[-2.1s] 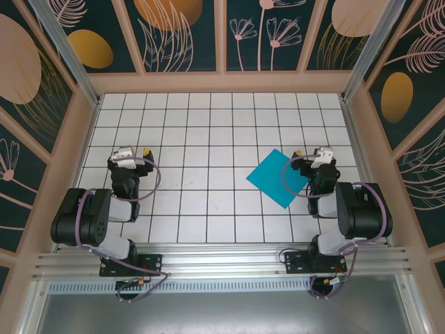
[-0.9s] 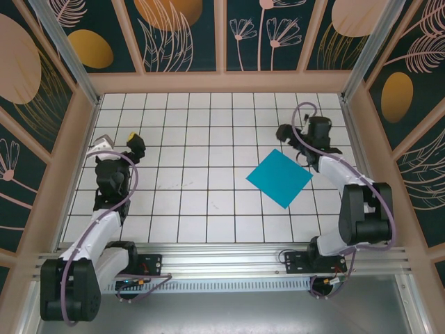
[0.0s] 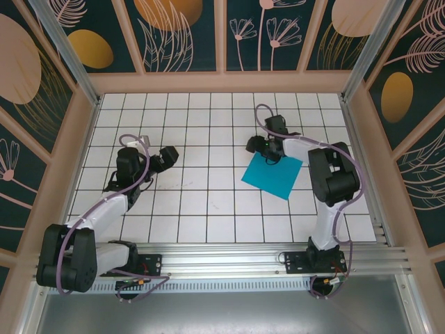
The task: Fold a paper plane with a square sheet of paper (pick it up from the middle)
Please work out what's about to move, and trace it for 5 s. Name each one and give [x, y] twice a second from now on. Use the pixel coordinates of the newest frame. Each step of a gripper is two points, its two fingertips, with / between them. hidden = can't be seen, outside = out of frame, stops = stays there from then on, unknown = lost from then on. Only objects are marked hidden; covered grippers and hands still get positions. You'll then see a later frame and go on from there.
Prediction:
blue square paper sheet: [273, 172] [260, 172] [260, 172] [254, 168] stops
robot's left gripper: [160, 157]/[176, 150] [179, 157]/[195, 152] [188, 159]/[204, 155] [188, 159]/[204, 154] [199, 163]/[216, 160] stops
robot's right gripper: [250, 148]/[265, 154] [236, 150]/[253, 152] [253, 157]/[270, 161] [241, 155]/[258, 156] [245, 159]/[266, 159] [243, 165]/[266, 164] [243, 164]/[265, 163] stops

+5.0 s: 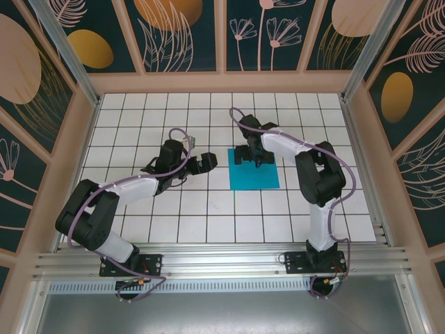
blue square paper sheet: [253, 168] [252, 165] [251, 163] [250, 160] [242, 164] [235, 168] [235, 169] [237, 171] stops
robot's left gripper: [199, 163]/[216, 160] [198, 164]/[216, 160] [199, 164]/[216, 160] [192, 156]/[210, 152] [186, 154]/[205, 150] [189, 156]/[207, 152] [194, 161]/[211, 157] [198, 162]/[214, 158] stops
robot's right gripper: [241, 162]/[264, 161] [240, 169]/[263, 168] [243, 169]/[261, 168] [244, 158]/[254, 158] [223, 150]/[231, 153] [233, 165]/[242, 171] [238, 165]/[254, 173] [239, 168]/[255, 172] [237, 171]/[255, 173] stops

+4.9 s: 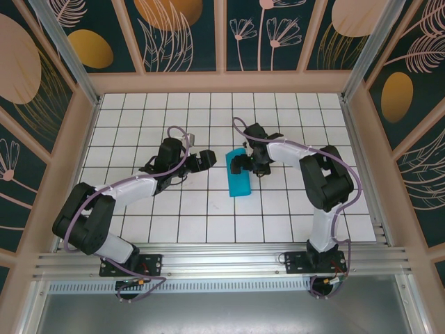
robot's left gripper: [201, 161]/[215, 157] [205, 162]/[215, 159] [222, 166]/[222, 166] [227, 166]/[227, 166] [228, 166]/[228, 166] [228, 167]/[228, 167] [229, 170]/[229, 169] [229, 170]/[229, 170] [226, 158]/[227, 158] [225, 159]/[225, 159] [225, 163]/[226, 162]

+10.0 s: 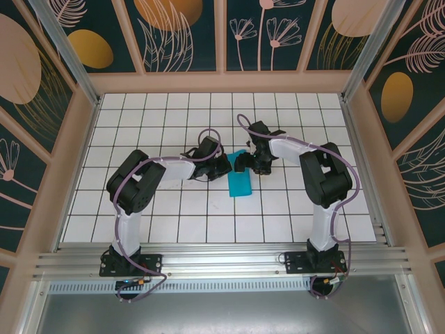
robot's right gripper: [240, 173]/[257, 175] [238, 170]/[256, 172] [243, 161]/[245, 162] [241, 170]/[243, 171] [245, 176]/[247, 177] [246, 178]/[248, 179] [246, 182]/[248, 183] [246, 189]/[248, 189] [248, 194]/[249, 195] [246, 186]/[248, 186] [245, 173]/[247, 174]

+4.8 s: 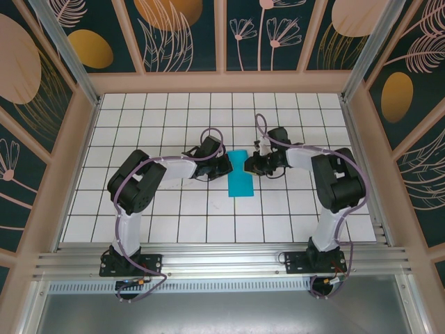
robot's right gripper: [243, 170]/[245, 171] [245, 170]/[247, 171] [245, 165]/[248, 166] [244, 154]/[246, 155] [245, 156]/[247, 157] [244, 153]/[246, 154] [244, 150]/[246, 151] [244, 151]/[247, 152] [246, 172]/[249, 173] [247, 191]/[249, 192] [248, 186]/[251, 187]

